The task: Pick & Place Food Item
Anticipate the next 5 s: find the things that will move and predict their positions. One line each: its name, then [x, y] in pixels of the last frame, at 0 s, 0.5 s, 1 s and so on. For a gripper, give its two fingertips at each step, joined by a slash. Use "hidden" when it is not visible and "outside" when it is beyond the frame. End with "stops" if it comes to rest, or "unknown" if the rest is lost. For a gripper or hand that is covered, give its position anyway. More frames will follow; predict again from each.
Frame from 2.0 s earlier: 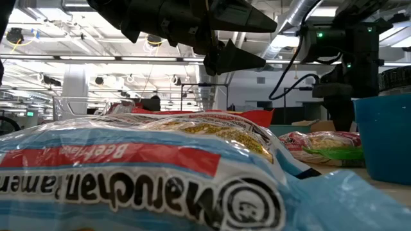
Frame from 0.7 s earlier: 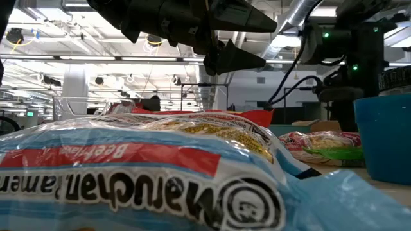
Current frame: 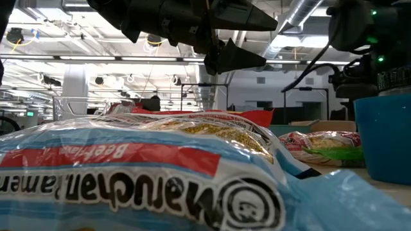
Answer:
green black pepper tin: hidden hidden hidden hidden hidden hidden hidden [353, 133] [349, 126] [344, 114] [338, 104]
robot's right gripper: [365, 144]/[392, 139] [364, 143]/[394, 138] [360, 150]/[388, 147] [364, 157]/[393, 154] [363, 158]/[385, 156] [365, 158]/[383, 156] [366, 157]/[384, 155] [362, 145]/[381, 144] [354, 132]/[374, 133] [349, 119]/[369, 121] [339, 108]/[360, 111]

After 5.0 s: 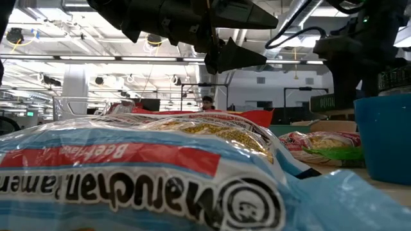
green black pepper tin: [338, 104] [334, 103] [332, 97] [330, 91] [331, 87] [334, 82] [337, 78] [342, 72] [347, 69] [353, 62] [364, 59]
robot's left gripper: [267, 59]/[277, 25] [267, 59]/[277, 25] [267, 58]/[278, 22] [269, 52]/[280, 15] [270, 49]/[280, 12] stops
robot's right gripper: [339, 108]/[360, 111] [334, 107]/[354, 110] [330, 100]/[349, 105] [327, 92]/[346, 100] [327, 89]/[347, 99] [329, 77]/[350, 91] [335, 74]/[357, 89] [339, 64]/[363, 83] [340, 59]/[367, 79] [342, 50]/[375, 68] [348, 51]/[390, 64]

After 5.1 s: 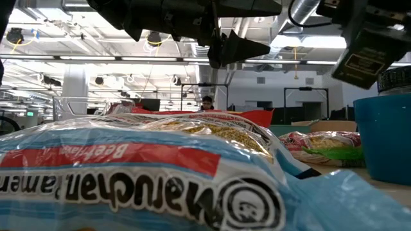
green black pepper tin: [366, 59] [373, 53] [374, 50] [366, 47] [360, 33] [363, 23] [359, 21] [351, 21] [334, 22] [322, 23] [320, 24]
robot's left gripper: [270, 48]/[281, 11] [270, 49]/[281, 11] [271, 47]/[281, 9] [271, 45]/[282, 6] [271, 45]/[282, 6] [270, 51]/[280, 14] [271, 46]/[281, 8] [272, 36]/[277, 22] [273, 33]/[278, 9] [274, 25]/[280, 1] [281, 28]/[287, 5]
robot's right gripper: [352, 48]/[397, 59] [360, 37]/[409, 47] [362, 40]/outside [351, 37]/[394, 44] [347, 19]/[386, 30] [353, 5]/[396, 14] [355, 2]/[401, 9] outside/[392, 7] outside/[363, 15] outside/[353, 17] [311, 4]/[345, 22]

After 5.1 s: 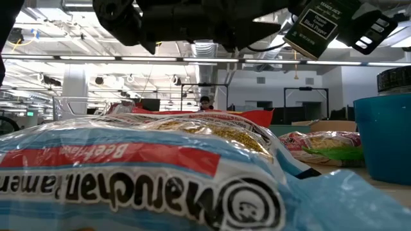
robot's left gripper: [281, 26]/[288, 2] [300, 41]/[311, 25] [309, 29]/[321, 13] [319, 32]/[330, 17] [318, 34]/[329, 20] [319, 32]/[327, 22] stops
robot's right gripper: [311, 4]/[345, 22] [313, 2]/[347, 21] [313, 3]/[348, 21] [313, 3]/[348, 21] [313, 3]/[348, 21] [313, 3]/[348, 21] [314, 2]/[348, 21] [311, 2]/[350, 22] outside/[355, 16] outside/[355, 18] outside/[348, 26]

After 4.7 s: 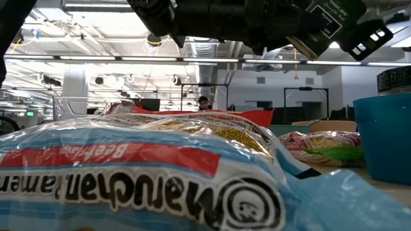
green black pepper tin: [325, 24] [324, 24] [322, 29] [320, 34] [313, 42] [306, 49] [298, 57] [286, 62] [274, 67] [265, 71] [256, 74]
robot's left gripper: [320, 32]/[325, 25] [320, 32]/[326, 24] [319, 36]/[325, 29] [317, 40]/[322, 34] [316, 47]/[320, 41] [306, 43]/[309, 37] [294, 66]/[296, 60] [287, 77]/[289, 72] [263, 74]/[263, 68] [254, 74]/[253, 67] [253, 76]/[252, 69]
robot's right gripper: outside/[350, 25] outside/[348, 26] outside/[347, 33] outside/[343, 39] outside/[352, 40] outside/[386, 56] [362, 37]/[352, 84] [349, 36]/[323, 79] [310, 18]/[283, 59] [280, 6]/[259, 45] outside/[255, 37]

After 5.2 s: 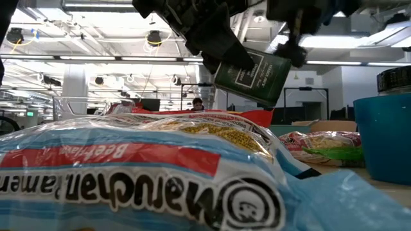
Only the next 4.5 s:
green black pepper tin: [252, 76] [262, 65] [273, 55] [283, 45] [291, 30] [299, 15] [307, 0] [307, 0] [309, 0] [316, 0]
robot's left gripper: [253, 77]/[252, 68] [258, 73]/[259, 66] [267, 64]/[268, 56] [279, 47]/[282, 36] [290, 26]/[292, 13] outside outside outside outside outside
robot's right gripper: [271, 20]/[267, 60] [297, 32]/[296, 54] [309, 34]/[309, 49] [328, 15]/[323, 35] outside/[325, 28] outside/[314, 6] outside outside stops

